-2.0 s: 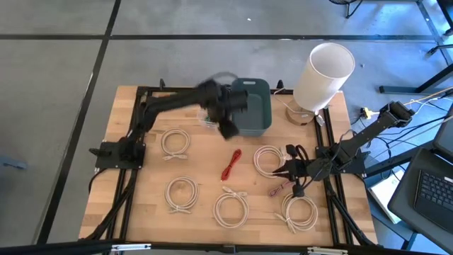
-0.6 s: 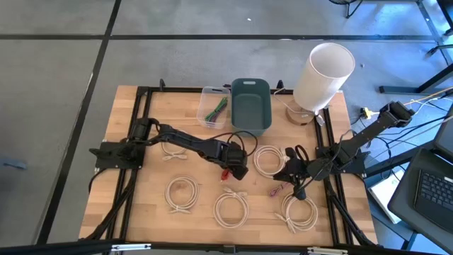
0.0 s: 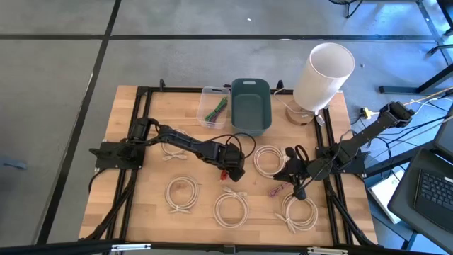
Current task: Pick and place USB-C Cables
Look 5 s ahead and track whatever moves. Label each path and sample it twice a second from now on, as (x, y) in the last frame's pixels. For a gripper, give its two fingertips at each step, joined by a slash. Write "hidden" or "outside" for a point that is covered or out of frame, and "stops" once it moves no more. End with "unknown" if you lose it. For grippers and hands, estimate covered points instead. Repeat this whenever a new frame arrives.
red bundled cable: (229, 164) (227, 162) (228, 143) (212, 70) (212, 82) (212, 97) (212, 102) (213, 106) (211, 109) stops
robot's left gripper: (229, 163)/(233, 166) (232, 164)/(232, 165) (228, 145)/(228, 146) (212, 75)/(212, 75) (218, 87)/(219, 87) (213, 97)/(213, 98) (212, 104)/(212, 104) (213, 109)/(215, 109) (212, 108)/(217, 110) (213, 99)/(218, 101) (175, 104)/(176, 106)

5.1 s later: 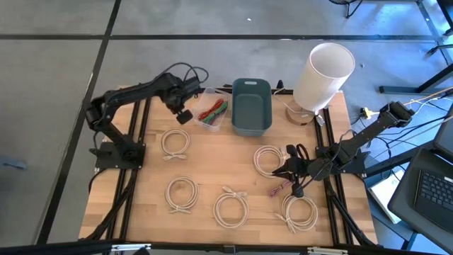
robot's left gripper: (175, 107)/(175, 108) (184, 120)/(184, 120) (193, 116)/(193, 116) (201, 119)/(201, 119) (176, 108)/(176, 108) (209, 155)/(209, 155) (233, 181)/(233, 181) (239, 179)/(239, 182) stops
robot's right gripper: (273, 175)/(273, 173) (273, 175)/(273, 174) (273, 175)/(272, 174) (273, 175)/(272, 174) (273, 175)/(272, 174) (274, 180)/(274, 179) (288, 199)/(288, 198) (295, 192)/(293, 187) (285, 190)/(282, 182) (280, 189)/(278, 183) (280, 187)/(280, 187)

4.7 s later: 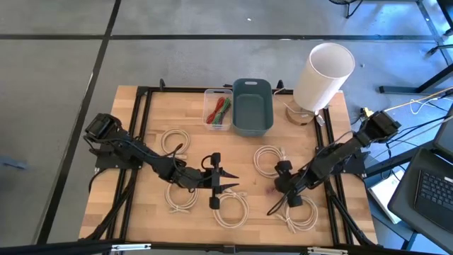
pink bundled cable: (280, 187) (282, 185) (269, 174) (260, 167) (252, 163) (246, 159) (246, 160) (234, 134) (221, 108) (214, 99) (214, 109)
robot's left gripper: (239, 178)/(239, 184) (239, 178)/(239, 183) (247, 167)/(247, 175) (254, 154)/(253, 167) (253, 152)/(252, 165) (252, 161)/(252, 162) (252, 163)/(252, 164) (242, 135)/(243, 135) (224, 105)/(225, 106) (222, 90)/(222, 90) (224, 105)/(224, 106)
robot's right gripper: (278, 188)/(277, 184) (281, 184)/(281, 184) (267, 168)/(267, 167) (258, 161)/(258, 161) (249, 159)/(249, 159) (246, 159)/(246, 157) (253, 163)/(252, 151) (276, 160)/(277, 148) (274, 164)/(275, 152) stops

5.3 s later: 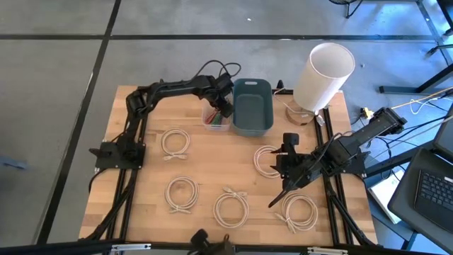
robot's left gripper: (222, 106)/(223, 106) (224, 107)/(225, 107) (225, 106)/(228, 109) (227, 96)/(231, 99) (203, 108)/(206, 112) (186, 142)/(187, 149) (170, 155)/(170, 161) (174, 154)/(174, 159) (175, 153)/(176, 156) (177, 158)/(177, 158) (222, 164)/(222, 165)

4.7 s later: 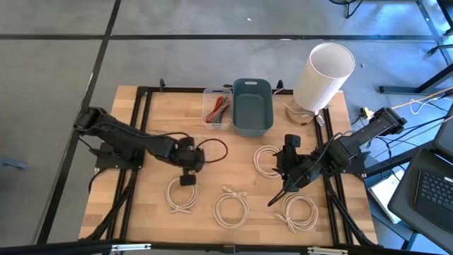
white coiled cable: hidden (229, 140) (235, 142) (245, 146) (252, 148) (252, 149) (252, 148) (258, 138) (266, 117) (260, 103) (249, 100)
robot's left gripper: (195, 163)/(195, 164) (220, 160)/(220, 161) (239, 158)/(239, 158) (243, 162)/(243, 162) (243, 164)/(243, 164) (243, 164)/(243, 164) (242, 164)/(242, 165) (247, 154)/(245, 161) (242, 134)/(242, 147) (234, 133)/(234, 146) (233, 135)/(233, 147)
robot's right gripper: (273, 168)/(274, 156) (270, 170)/(270, 158) (260, 175)/(258, 162) (256, 173)/(255, 159) (247, 168)/(247, 154) (244, 167)/(244, 154) (244, 165)/(244, 163) (248, 152)/(248, 151) (260, 128)/(260, 127) (257, 108)/(257, 107) (252, 104)/(252, 103)

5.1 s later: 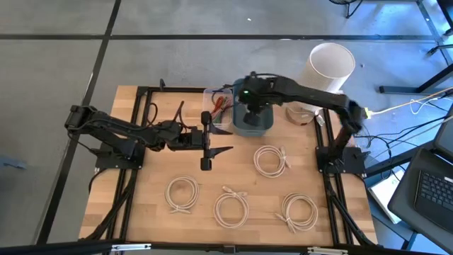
white coiled cable: (247, 100) (248, 100) (248, 101) (247, 105) (247, 108) (246, 109) stops
robot's left gripper: (233, 135)/(233, 147) (233, 140)/(232, 152) (232, 144)/(232, 155) stops
robot's right gripper: (250, 106)/(251, 105) (250, 110)/(250, 109) (245, 111)/(245, 110) (243, 115)/(244, 114) (246, 117)/(247, 117) (243, 118)/(245, 111) (248, 119)/(252, 111) (247, 113)/(250, 105) (263, 155)/(262, 145) (272, 189)/(272, 179) (267, 179)/(267, 169)

